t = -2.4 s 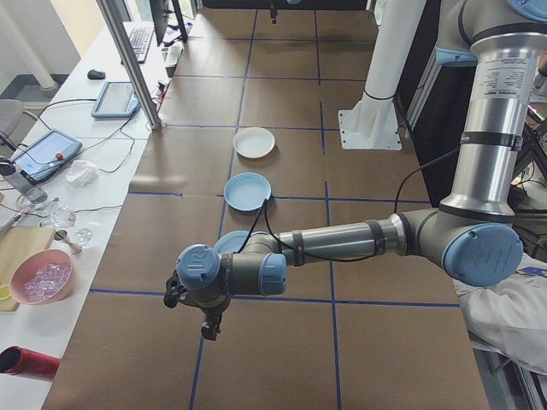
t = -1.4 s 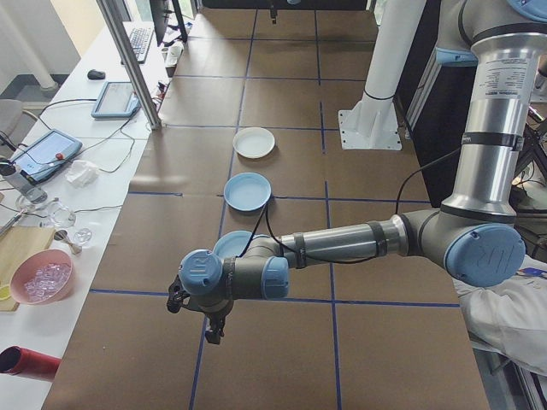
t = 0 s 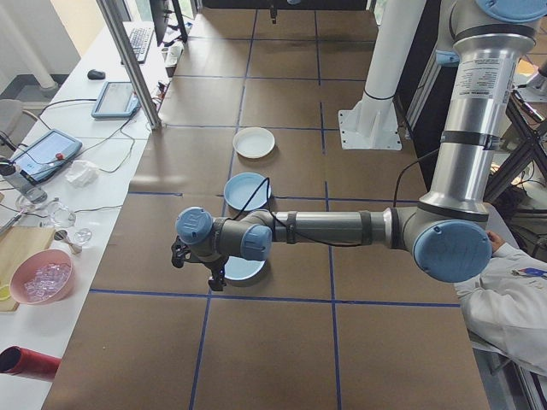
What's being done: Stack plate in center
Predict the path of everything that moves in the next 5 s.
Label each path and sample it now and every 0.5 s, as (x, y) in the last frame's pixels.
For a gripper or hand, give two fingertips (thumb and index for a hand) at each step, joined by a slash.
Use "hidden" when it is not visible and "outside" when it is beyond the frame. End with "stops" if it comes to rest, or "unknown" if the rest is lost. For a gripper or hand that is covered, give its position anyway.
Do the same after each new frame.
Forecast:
light blue plate: (239, 255) (239, 255) (239, 255) (239, 255) (239, 255) (238, 253) (236, 251) (234, 248) (233, 229) (232, 203) (247, 187)
left gripper: (216, 290)/(218, 284) (215, 296)/(217, 289) (214, 302)/(217, 295) (215, 304)/(217, 296) (216, 301)/(219, 295) (217, 297)/(219, 292) (216, 290)/(218, 286) (216, 283)/(217, 280) (215, 266)/(217, 263) (216, 243)/(217, 240) (231, 219)/(232, 215)
hand on the left: outside outside (485, 240)/(488, 232) (485, 240)/(488, 233) (485, 241)/(487, 233) (484, 241)/(485, 233) (481, 240)/(480, 233) (479, 239)/(475, 233) (479, 239)/(474, 234) (480, 240)/(475, 234) (476, 235)/(470, 228)
hand on the right: (485, 237)/(487, 231) (484, 236)/(484, 235) (483, 235)/(480, 238) (483, 235)/(479, 239) (484, 235)/(479, 240) (487, 233)/(484, 237) (496, 229)/(496, 228) (505, 225)/(508, 218) outside outside (485, 231)/(484, 225)

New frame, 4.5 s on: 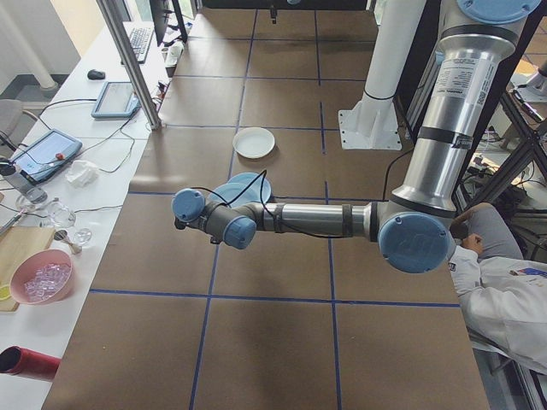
light blue plate: (232, 203) (247, 188) stops
left gripper: (215, 243)/(217, 240) (230, 219)/(232, 216) (231, 215)/(233, 212) (230, 214)/(232, 210) (228, 214)/(231, 209) (229, 209)/(231, 202) (232, 193)/(235, 186) (235, 178)/(238, 171) (240, 168)/(243, 161) (247, 166)/(249, 160) (250, 164)/(252, 159)
hand on the right: outside (485, 231)/(484, 225) (482, 231)/(480, 231) (480, 232)/(476, 237) (480, 233)/(477, 238) stops

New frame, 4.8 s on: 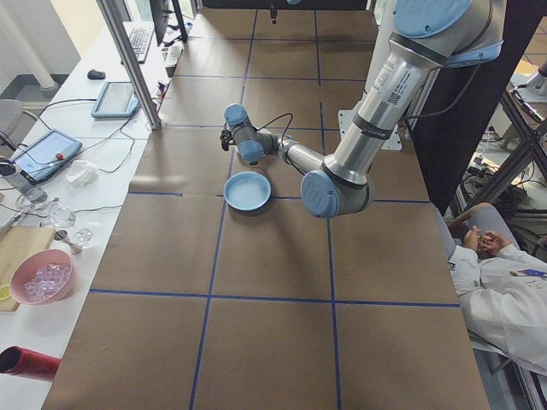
white plate: (254, 143) (254, 143) (253, 144) (240, 153) (242, 165) (244, 177) (245, 181) (246, 182) (246, 184) stops
left gripper: (250, 165)/(252, 159) (250, 164)/(252, 159) (249, 163)/(250, 160) (237, 173)/(238, 170) (239, 187)/(240, 184) (241, 201)/(242, 198) (242, 205)/(243, 201) (243, 206)/(243, 203) (243, 208)/(244, 204) (238, 215)/(240, 211) (231, 228)/(233, 222)
hand on the right: (485, 233)/(480, 239) (486, 234)/(481, 240) (487, 235)/(482, 241) (482, 236)/(478, 241) (482, 237)/(478, 242) (483, 238)/(478, 243) (484, 238)/(479, 243) (485, 238)/(480, 243) (490, 236)/(485, 242) (498, 237)/(495, 244) (508, 241)/(506, 251)

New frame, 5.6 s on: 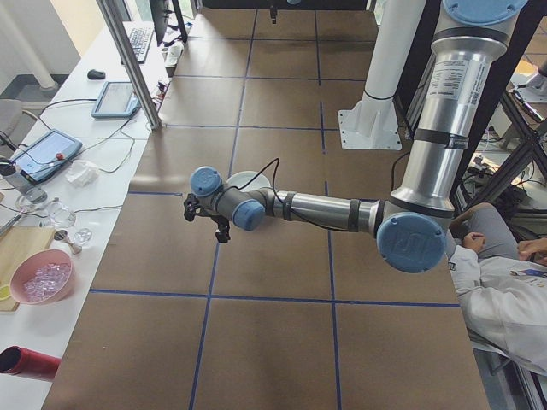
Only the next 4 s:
left gripper: (222, 242)/(225, 235) (204, 284)/(207, 276) (206, 311)/(209, 304) (204, 314)/(206, 306) stops
hand on the right: (520, 247)/(520, 258) (488, 235)/(489, 230) outside outside outside outside outside outside outside

